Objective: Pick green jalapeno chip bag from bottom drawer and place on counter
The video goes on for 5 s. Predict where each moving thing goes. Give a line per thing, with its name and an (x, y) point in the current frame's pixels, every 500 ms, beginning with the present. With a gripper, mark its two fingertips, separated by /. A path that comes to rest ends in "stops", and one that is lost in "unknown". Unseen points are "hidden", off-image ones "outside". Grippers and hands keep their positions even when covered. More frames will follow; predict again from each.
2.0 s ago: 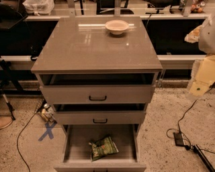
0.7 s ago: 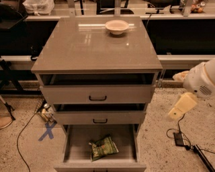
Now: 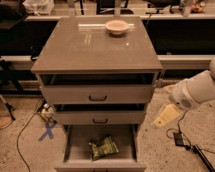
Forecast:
robot gripper with yellow fingers: (154, 127)/(163, 90) (150, 135)/(163, 102) (141, 141)/(156, 112) (130, 146)/(147, 121) (123, 153)/(140, 131) (121, 153)/(138, 131) (118, 154)/(133, 133) (114, 155)/(129, 134) (109, 155)/(124, 135) (105, 155)/(120, 136) (102, 155)/(117, 136)

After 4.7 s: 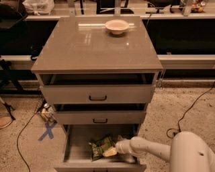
green jalapeno chip bag: (103, 148) (103, 148) (102, 149) (101, 149) (103, 147) (104, 144) (110, 142) (116, 139) (120, 130) (120, 123) (120, 111)
robot gripper with yellow fingers: (103, 155)/(119, 136) (101, 155)/(116, 136) (101, 153)/(112, 139) (102, 149)/(109, 141) (105, 145)/(109, 138) (107, 140)/(110, 136) (114, 138)/(116, 135) (122, 136)/(124, 132) (127, 126)/(129, 122) (128, 120)/(131, 114) (129, 108)/(132, 102)

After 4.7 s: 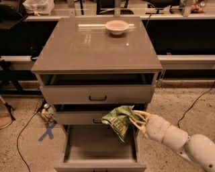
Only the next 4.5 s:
green jalapeno chip bag: (120, 121) (119, 106) (118, 91) (116, 69) (107, 44) (95, 29) (83, 26) (80, 31) (81, 37) (85, 44)
robot gripper with yellow fingers: (129, 118)/(132, 112) (129, 103)/(132, 97) (128, 89)/(131, 83) (126, 68)/(130, 61) (116, 41)/(120, 34) (104, 24)/(107, 18) (90, 20)/(94, 14) (86, 25)/(89, 18) (86, 32)/(96, 14) (90, 39)/(109, 4)

